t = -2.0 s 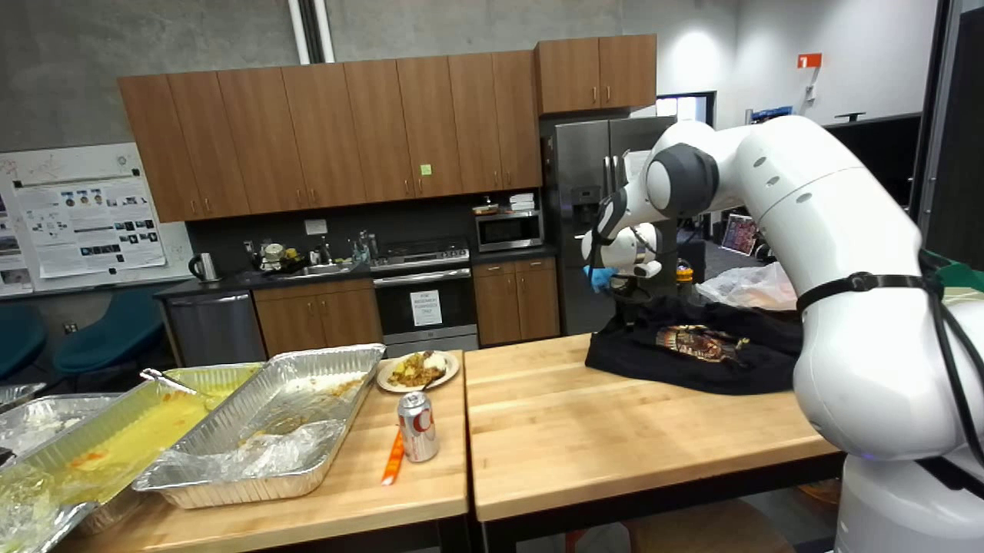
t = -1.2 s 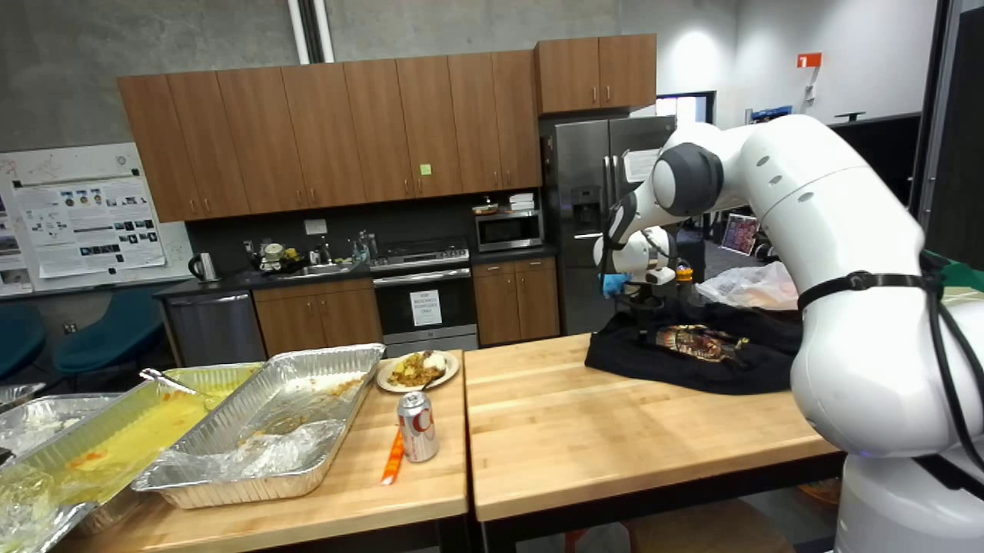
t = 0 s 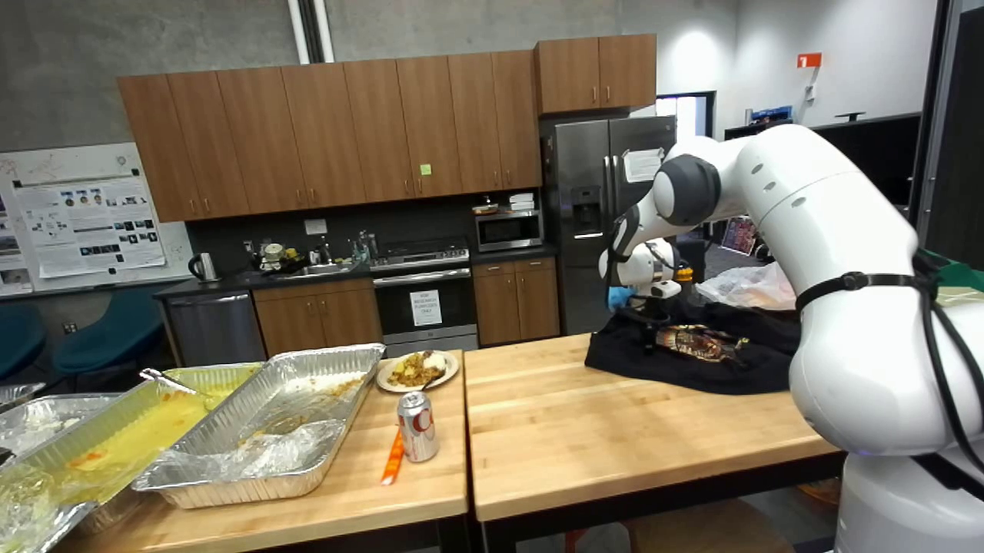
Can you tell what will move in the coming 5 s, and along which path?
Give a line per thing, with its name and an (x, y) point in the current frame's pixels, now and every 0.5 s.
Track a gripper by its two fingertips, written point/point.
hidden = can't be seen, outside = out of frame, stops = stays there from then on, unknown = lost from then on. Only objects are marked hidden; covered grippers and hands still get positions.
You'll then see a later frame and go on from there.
black printed t-shirt: (710, 346) (710, 346) (709, 345) (707, 344) (705, 344) (700, 348) (692, 355) stops
gripper: (649, 356)/(646, 348) (633, 346)/(633, 346) (608, 337)/(608, 337) (593, 337)/(593, 336) (580, 342)/(580, 342) (576, 361)/(576, 361) (612, 343)/(597, 343) (643, 317)/(614, 313) (630, 327)/(598, 322) (629, 334)/(596, 329) (619, 341)/(586, 338)

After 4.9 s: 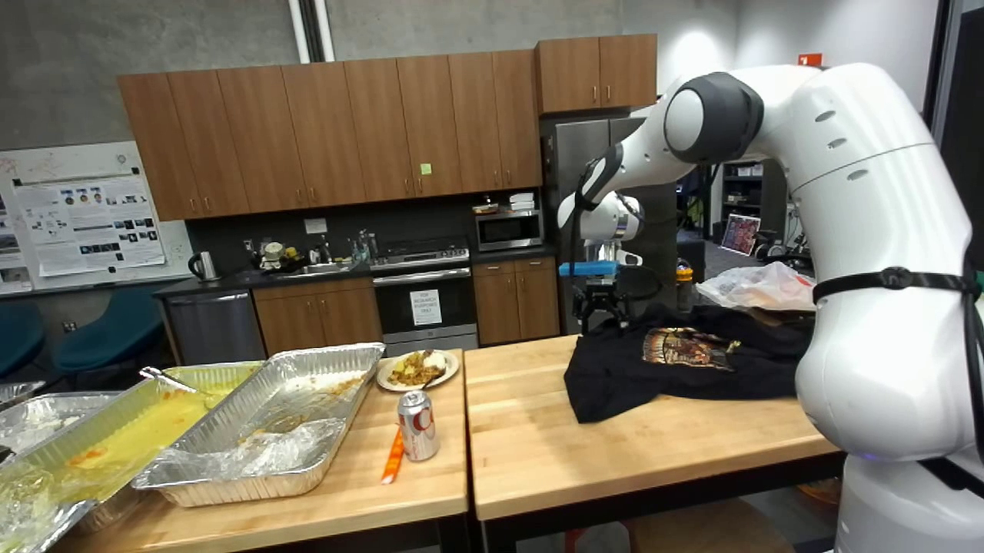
gripper: (619, 340)/(586, 337) (614, 354)/(580, 352) (619, 364)/(585, 365) (622, 378)/(587, 380) (618, 392)/(592, 394) (605, 395)/(600, 396) (597, 396)/(596, 396) (608, 406)/(607, 406) (611, 432)/(610, 432) (622, 437)/(614, 437) (623, 411)/(602, 411)

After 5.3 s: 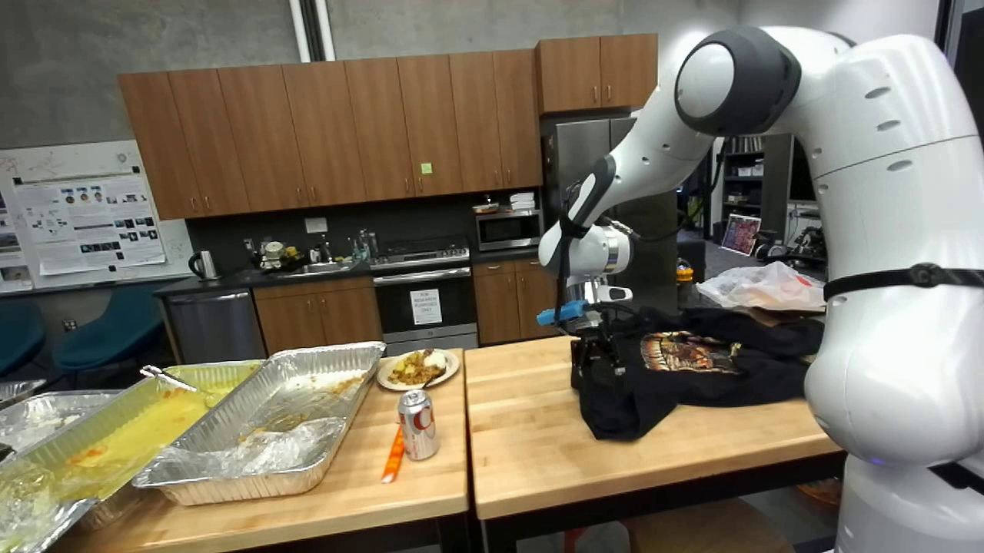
black printed t-shirt: (689, 363) (689, 363) (689, 363) (689, 363) (689, 363) (689, 363) (689, 363) (687, 365) (679, 368) (670, 371) (660, 373)
gripper: (618, 392)/(589, 392) (647, 375)/(618, 375) (680, 377)/(655, 371) (710, 379)/(689, 369) (714, 380)/(694, 370) (734, 387)/(713, 378) (719, 391)/(700, 383) (705, 391)/(694, 387) (688, 391)/(688, 391) (657, 393)/(657, 393) (633, 391)/(631, 390)

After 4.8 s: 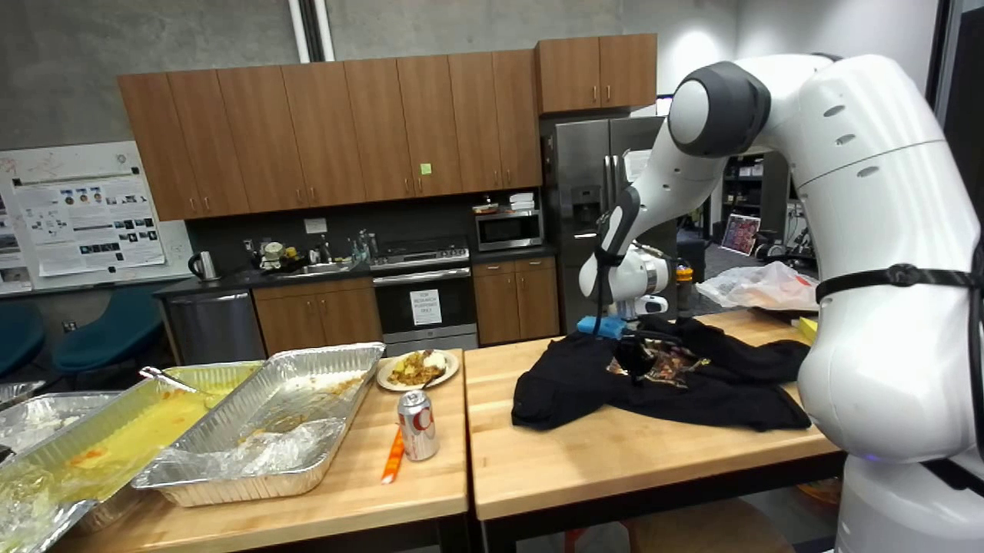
gripper: (639, 392)/(639, 392) (644, 385)/(634, 381) (700, 362)/(679, 353) (729, 351)/(712, 341) (754, 354)/(750, 351) (758, 347)/(757, 347) (759, 333)/(759, 333) (782, 322)/(782, 321) (779, 322)/(774, 313) (768, 329)/(759, 316) (761, 332)/(750, 318)

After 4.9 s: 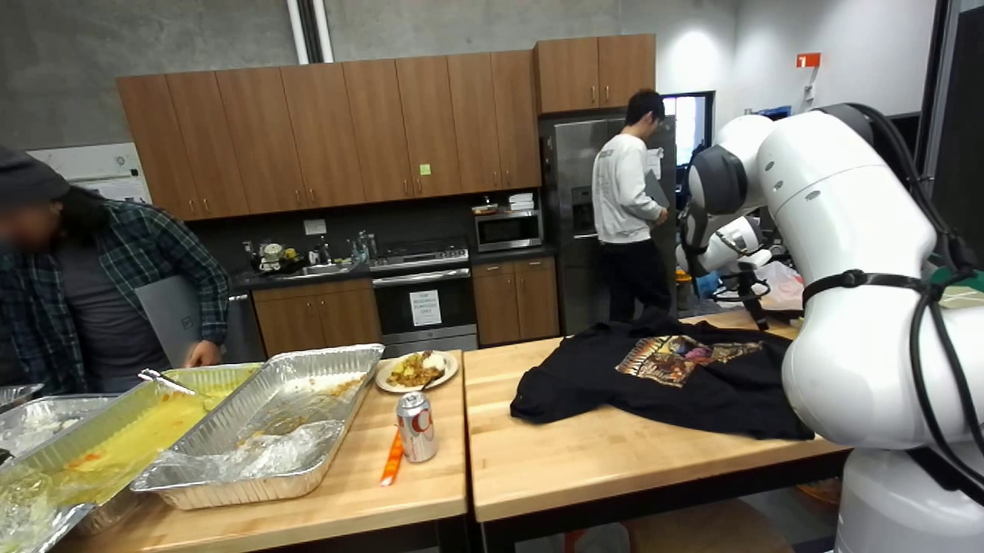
gripper: (766, 330)/(757, 316) (748, 338)/(734, 324) (745, 337)/(730, 323) (729, 323)/(708, 307) (724, 324)/(696, 307) (707, 325)/(680, 309) (672, 342)/(643, 326) stops

